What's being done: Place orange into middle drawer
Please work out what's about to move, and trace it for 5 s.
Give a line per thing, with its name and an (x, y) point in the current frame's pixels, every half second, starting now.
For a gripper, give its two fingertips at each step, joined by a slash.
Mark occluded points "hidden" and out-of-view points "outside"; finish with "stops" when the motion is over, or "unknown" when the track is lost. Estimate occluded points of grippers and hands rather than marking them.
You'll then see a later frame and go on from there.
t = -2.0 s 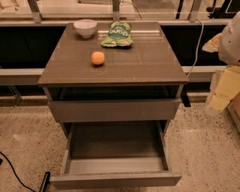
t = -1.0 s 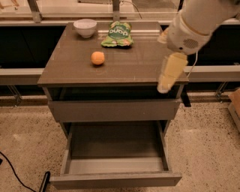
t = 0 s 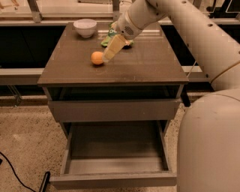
orange: (98, 58) (98, 58) (98, 58) (98, 58) (97, 56) (97, 53) (102, 47) (114, 58) (117, 66) (116, 72) (117, 96)
robot gripper: (105, 60)/(112, 26) (97, 63)/(108, 32) (89, 68)/(102, 39) (88, 72)/(100, 43) (89, 68)/(98, 46) (91, 60)/(97, 47) (97, 55)/(101, 41) (110, 67)/(113, 52) (113, 75)/(116, 60) (111, 81)/(115, 66) (111, 104)/(114, 90)

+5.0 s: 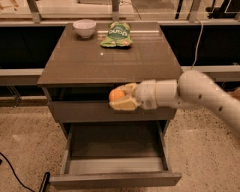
orange: (117, 96) (116, 123) (115, 135) (115, 139) (114, 144) (116, 144) stops
robot gripper: (111, 104)/(114, 90) (110, 130)/(114, 117) (110, 142)/(113, 129) (110, 146)/(113, 134) (110, 150)/(113, 138) (112, 151)/(115, 138) stops

